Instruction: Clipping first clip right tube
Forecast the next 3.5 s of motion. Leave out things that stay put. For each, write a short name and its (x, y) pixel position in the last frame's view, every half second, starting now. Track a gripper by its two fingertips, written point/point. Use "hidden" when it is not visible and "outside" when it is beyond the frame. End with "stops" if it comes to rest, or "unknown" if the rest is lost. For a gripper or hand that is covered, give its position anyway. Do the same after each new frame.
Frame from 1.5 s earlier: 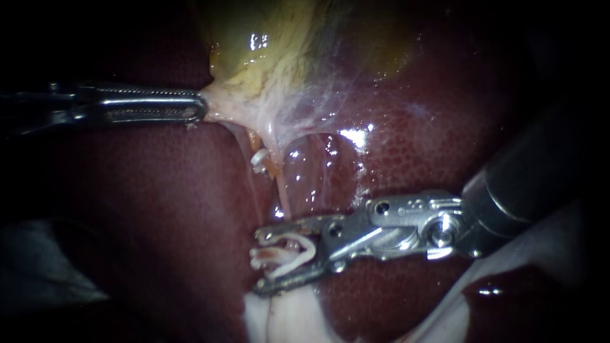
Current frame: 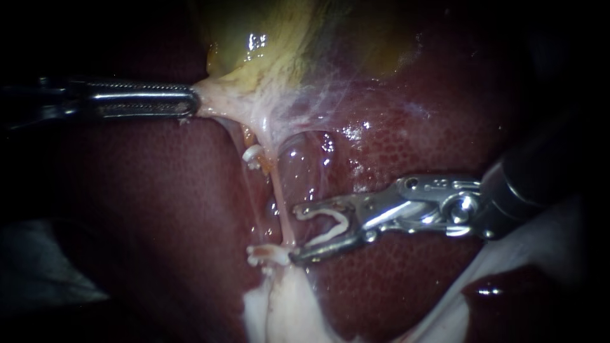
white surgical clip: (324, 227) (312, 236) (300, 246) (288, 255) (285, 255) (282, 255) stops
right gripper: (294, 212)/(291, 258) (280, 221)/(280, 267) (266, 231)/(268, 276) (252, 241)/(257, 285) (248, 249)/(252, 280) (244, 257)/(247, 275) (243, 257)/(246, 270) (243, 254)/(247, 268)

